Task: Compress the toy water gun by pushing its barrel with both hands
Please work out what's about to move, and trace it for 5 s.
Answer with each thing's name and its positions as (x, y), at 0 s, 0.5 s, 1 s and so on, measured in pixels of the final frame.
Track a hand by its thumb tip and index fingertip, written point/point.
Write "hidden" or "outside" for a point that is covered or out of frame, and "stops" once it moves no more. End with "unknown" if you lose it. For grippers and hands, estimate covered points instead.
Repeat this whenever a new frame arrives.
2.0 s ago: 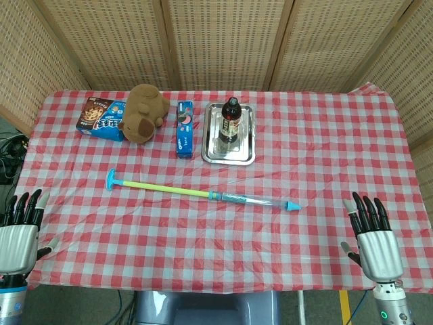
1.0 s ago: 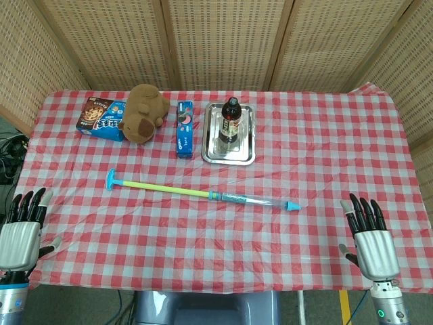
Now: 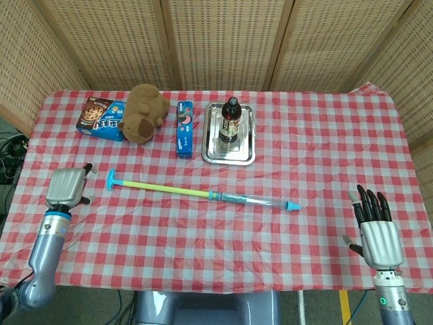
toy water gun: (204, 194) (204, 194) (204, 194) (204, 194) (204, 194) (204, 194) (204, 194) (204, 194) (208, 192) (208, 188) (209, 177)
left hand: (93, 197)/(95, 171) (113, 187)/(114, 166) (120, 187)/(124, 171) (123, 186)/(125, 174) (124, 187)/(126, 176) (122, 188)/(125, 176) (123, 188)/(126, 175) (125, 189)/(128, 177) (124, 186)/(127, 175) (118, 182)/(121, 171) (115, 178)/(117, 166)
right hand: (344, 236)/(349, 192) (348, 233)/(355, 187) (350, 233)/(358, 186) (349, 233)/(358, 187) (349, 233)/(358, 187) (349, 233)/(359, 187) (349, 233)/(359, 187) (348, 234)/(358, 188) (347, 234)/(357, 188) (342, 232)/(352, 186) (325, 219)/(328, 179)

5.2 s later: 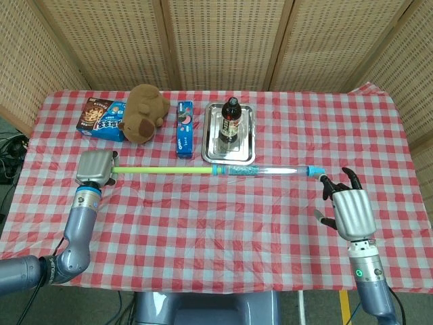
toy water gun: (211, 170) (216, 173) (218, 174) (215, 176) (213, 178) (212, 179) (212, 181) (211, 184) (211, 186) stops
left hand: (115, 176)/(116, 163) (117, 173)/(119, 160) (118, 173)/(120, 160) (115, 175)/(117, 162) (113, 176)/(115, 163) (113, 176)/(115, 163) (118, 178)/(120, 166) (135, 183)/(138, 170) (149, 184)/(152, 172) (157, 185)/(160, 173) (163, 187)/(167, 174)
right hand: (315, 211)/(313, 175) (305, 205)/(303, 172) (303, 201)/(302, 174) (305, 199)/(306, 177) (308, 198)/(310, 181) (309, 196)/(311, 183) (303, 196)/(304, 182) (287, 198)/(286, 184) (271, 200)/(271, 187) (266, 201)/(264, 186) (265, 202)/(260, 183)

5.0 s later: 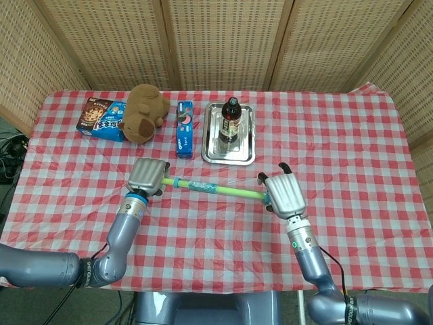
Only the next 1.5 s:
left hand: (163, 187)/(167, 174) (158, 193)/(164, 166) (125, 207)/(129, 170) (85, 225)/(82, 183)
right hand: (265, 202)/(260, 183) (281, 209)/(272, 166) (306, 220)/(303, 175) (326, 233)/(329, 188)

